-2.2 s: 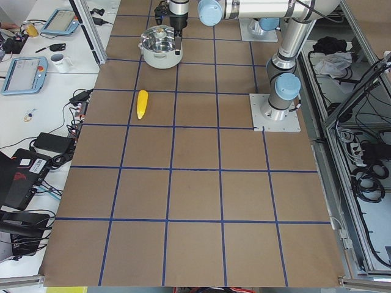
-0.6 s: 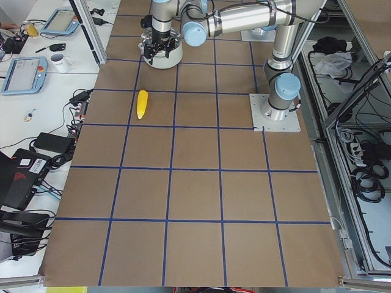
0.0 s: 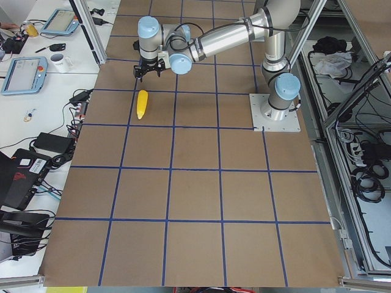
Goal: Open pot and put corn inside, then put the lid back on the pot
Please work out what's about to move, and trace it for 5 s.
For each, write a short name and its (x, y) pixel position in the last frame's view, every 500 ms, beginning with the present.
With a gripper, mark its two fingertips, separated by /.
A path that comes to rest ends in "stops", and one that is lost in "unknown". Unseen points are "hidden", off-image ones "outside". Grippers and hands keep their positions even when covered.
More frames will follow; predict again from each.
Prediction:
yellow corn cob: (142, 104) (142, 104) (142, 104) (142, 104) (142, 104) (142, 104) (143, 105) (141, 87) (143, 61) (151, 38) (156, 36)
glass pot lid: (161, 38) (161, 38) (161, 38) (161, 38) (161, 35) (162, 30) (162, 24) (175, 10) (185, 0) hidden hidden
robot's left gripper: (143, 82)/(159, 77) (139, 93)/(155, 89) (136, 99)/(152, 96) (135, 102)/(150, 100) (135, 104)/(151, 103) (136, 106)/(152, 105) (140, 109)/(149, 108) (136, 100)/(144, 99) (139, 61)/(145, 61) (148, 36)/(154, 37) (155, 33)/(160, 34)
robot's right gripper: outside outside (164, 8)/(165, 1) (155, 32)/(157, 24) (156, 38)/(158, 30) (157, 38)/(158, 34) (157, 26)/(158, 21) outside outside stops

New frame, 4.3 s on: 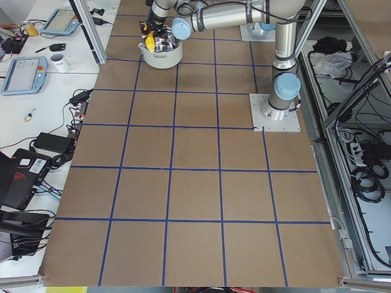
yellow corn cob: (150, 39) (154, 37) (159, 35) (160, 39) (159, 43) (157, 45) stops
robot's left gripper: (145, 42)/(151, 43) (154, 32)/(159, 34) (155, 35)/(160, 37) (155, 41)/(160, 43) (156, 45)/(161, 46) (152, 43)/(163, 44) (152, 36)/(166, 36) (153, 37)/(165, 32) (158, 54)/(165, 44) (171, 60)/(172, 48) (173, 61)/(173, 49)
robot's right gripper: outside outside outside outside outside outside outside outside outside (158, 26)/(159, 21) (157, 34)/(158, 30)

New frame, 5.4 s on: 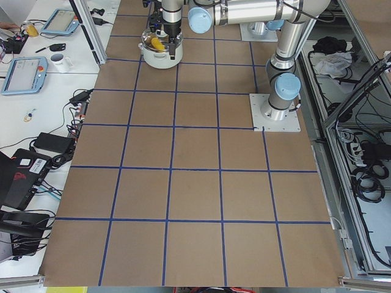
robot's right gripper: (158, 36)/(159, 32) (159, 37)/(160, 33) (159, 37)/(160, 33) (157, 36)/(158, 32) (157, 37)/(158, 32) (157, 37)/(158, 33) (157, 38)/(158, 33) (157, 38)/(158, 33) (156, 36)/(158, 29) (155, 27)/(158, 19) (171, 4)/outside

